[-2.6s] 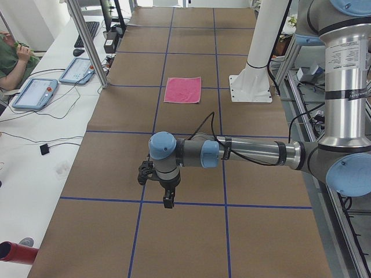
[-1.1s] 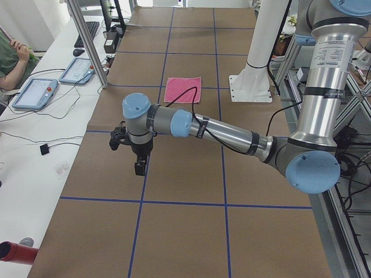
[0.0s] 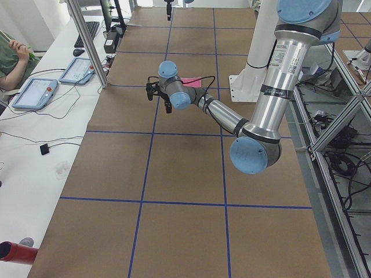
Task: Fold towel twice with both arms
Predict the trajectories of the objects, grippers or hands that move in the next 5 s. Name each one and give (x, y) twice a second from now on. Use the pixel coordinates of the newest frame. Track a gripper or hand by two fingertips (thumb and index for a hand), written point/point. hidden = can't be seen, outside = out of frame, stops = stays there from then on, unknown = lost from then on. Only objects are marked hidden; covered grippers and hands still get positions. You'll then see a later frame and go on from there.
green-handled stick tool: (7, 37) (7, 38) (7, 38) (7, 38) (9, 39) (12, 40) (12, 39) (11, 37) (9, 34) (9, 32) (15, 31)
hand on the left: (12, 45)/(10, 40) (11, 46)/(10, 40) (11, 46)/(9, 41) (11, 46)/(9, 41) (13, 47)/(13, 43) (15, 48)/(17, 45) (16, 48)/(18, 45) (16, 47)/(17, 45) (16, 47)/(18, 45) (16, 47)/(19, 45) outside
hand on the right: outside outside outside outside outside (5, 35)/(3, 32) (4, 30)/(2, 26) (2, 22)/(1, 18) (5, 24)/(3, 19) (7, 27)/(5, 21) (7, 29)/(3, 25)
robot's left gripper: (168, 111)/(166, 98) (184, 104)/(180, 91) (196, 101)/(192, 89) (198, 102)/(194, 91) (198, 103)/(195, 93) (198, 104)/(195, 95) (198, 101)/(197, 98) (197, 97)/(197, 97) stops
robot's right gripper: (170, 22)/(171, 19) (174, 35)/(176, 32) (177, 42)/(179, 39) (178, 45)/(180, 43) (179, 46)/(181, 44) (178, 46)/(180, 44) (178, 46)/(180, 44) (179, 48)/(182, 46) (186, 63)/(190, 60) (196, 74)/(198, 70) (197, 78)/(200, 73)

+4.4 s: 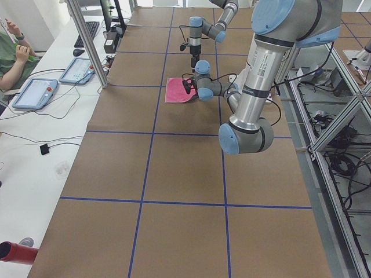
pink and grey towel: (183, 90) (183, 90) (183, 90) (183, 90) (183, 89) (181, 89) (178, 89) (176, 89) stops
green-handled stick tool: (8, 32) (13, 31) (19, 30) (20, 30) (19, 32) (17, 32) (13, 32) (12, 32) (13, 34) (13, 36) (14, 37)
hand on the right: (8, 26)/(6, 20) (7, 29)/(4, 24) (6, 31)/(2, 28) (5, 32)/(1, 30) stops
robot's left gripper: (197, 94)/(197, 94) (197, 95)/(197, 95) (197, 95)/(197, 95) (197, 95)/(197, 95) (197, 95)/(197, 95) (193, 93)/(193, 93) (187, 91)/(187, 91) (181, 90)/(181, 90) (176, 95)/(176, 95) (173, 94)/(173, 94) (172, 96)/(172, 96)
robot's right gripper: (194, 73)/(197, 69) (197, 77)/(200, 72) (197, 79)/(200, 75) (198, 80)/(200, 77) (199, 79)/(199, 79) (196, 77)/(196, 77) (188, 73)/(188, 73) (183, 72)/(183, 72) (177, 74)/(177, 74) (174, 73)/(174, 73) (173, 74)/(173, 74)

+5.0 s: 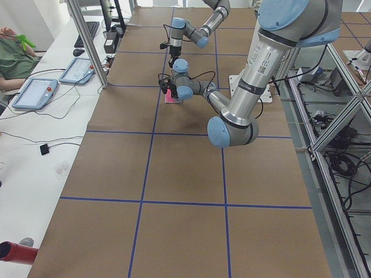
green-handled stick tool: (14, 37) (13, 38) (12, 37) (10, 36) (8, 35) (8, 39) (9, 42) (10, 44) stops
hand on the right: (4, 34)/(1, 31) (5, 35)/(2, 31) (4, 34)/(1, 31) (3, 34)/(1, 31) (3, 34)/(1, 32) (4, 36)/(1, 36) (4, 38)/(2, 40) stops
robot's left gripper: (172, 96)/(172, 96) (171, 97)/(171, 97) (171, 97)/(171, 97) (171, 98)/(170, 95) (172, 100)/(167, 90) (172, 99)/(166, 89) (172, 99)/(167, 88) (171, 95)/(165, 84) (168, 90)/(163, 80) (166, 90)/(161, 79) (159, 87)/(154, 76)
robot's right gripper: (173, 74)/(173, 74) (173, 74)/(173, 74) (173, 74)/(173, 74) (172, 74)/(173, 74) (168, 72)/(173, 69) (164, 65)/(169, 62) (161, 58)/(167, 56) (160, 55)/(166, 53) (160, 54)/(165, 51) (160, 53)/(165, 51) (165, 59)/(170, 56)

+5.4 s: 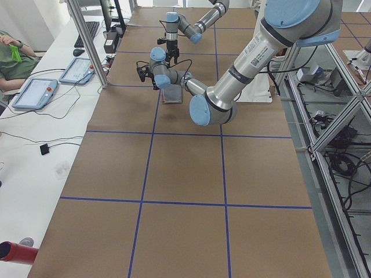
pink and grey towel: (173, 90) (173, 90) (173, 90) (173, 90) (173, 90) (174, 89) (180, 88) (189, 91) (192, 93) (194, 95) (194, 95)
green-handled stick tool: (8, 47) (11, 44) (14, 42) (16, 42) (15, 42) (13, 41) (12, 41) (11, 42) stops
hand on the right: (5, 41)/(2, 42) (5, 40)/(2, 40) (6, 38)/(2, 38) (6, 39)/(2, 37) (5, 39)/(2, 37) (4, 38)/(1, 37) (4, 38)/(1, 37) (7, 38)/(5, 37) (27, 46)/(28, 46) (46, 54)/(52, 54) (48, 55)/(53, 55)
robot's left gripper: (155, 89)/(150, 77) (154, 94)/(149, 82) (153, 95)/(148, 83) (153, 95)/(148, 83) (153, 95)/(148, 83) (153, 95)/(148, 83) (153, 96)/(148, 84) (153, 101)/(149, 89) stops
robot's right gripper: (169, 67)/(176, 64) (172, 75)/(179, 72) (175, 80)/(182, 76) (175, 80)/(181, 76) (176, 80)/(180, 78) (178, 77)/(179, 77) (188, 73)/(188, 73) (205, 83)/(205, 83) (205, 91)/(205, 91) (204, 91)/(204, 91) (201, 88)/(204, 86)

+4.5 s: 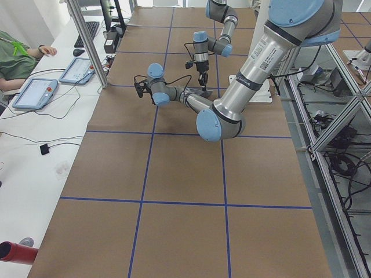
hand on the right: (48, 55)/(53, 55) (48, 55)/(53, 55) (48, 55)/(53, 55) (48, 55)/(53, 55) (48, 55)/(53, 55) (48, 54)/(53, 54) (48, 53)/(53, 52) (48, 51)/(53, 50) stops
robot's left gripper: (154, 103)/(149, 91) (153, 102)/(148, 90) (149, 103)/(144, 91) (163, 106)/(158, 93) (193, 107)/(188, 94) (211, 105)/(206, 94) (214, 107)/(209, 96) (213, 107)/(210, 99) (214, 106)/(211, 99) (212, 101)/(212, 100) (212, 88)/(212, 88)
robot's right gripper: (204, 92)/(204, 91) (201, 88)/(204, 85) (189, 72)/(194, 69) (176, 61)/(180, 59) (172, 60)/(176, 57) stops

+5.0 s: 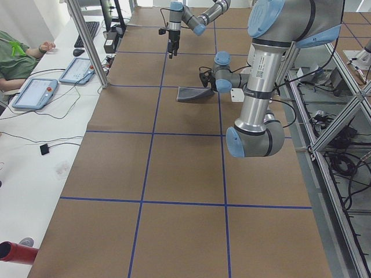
pink and grey towel: (194, 94) (190, 94) (187, 95) (185, 96) (183, 97) (180, 98) stops
hand on the right: (48, 50)/(54, 47) (48, 49)/(54, 47) (48, 49)/(53, 47) (48, 50)/(53, 47) (47, 50)/(52, 47) (24, 40)/(25, 37) (9, 34)/(6, 30) outside outside outside outside
robot's left gripper: (212, 90)/(212, 89) (202, 82)/(202, 82) (187, 84)/(187, 84) (179, 88)/(179, 88) (176, 93)/(176, 93) (173, 94)/(173, 94) (169, 97)/(167, 95) (169, 101)/(162, 90) (175, 97)/(167, 87) (178, 96)/(171, 86) (176, 101)/(169, 91)

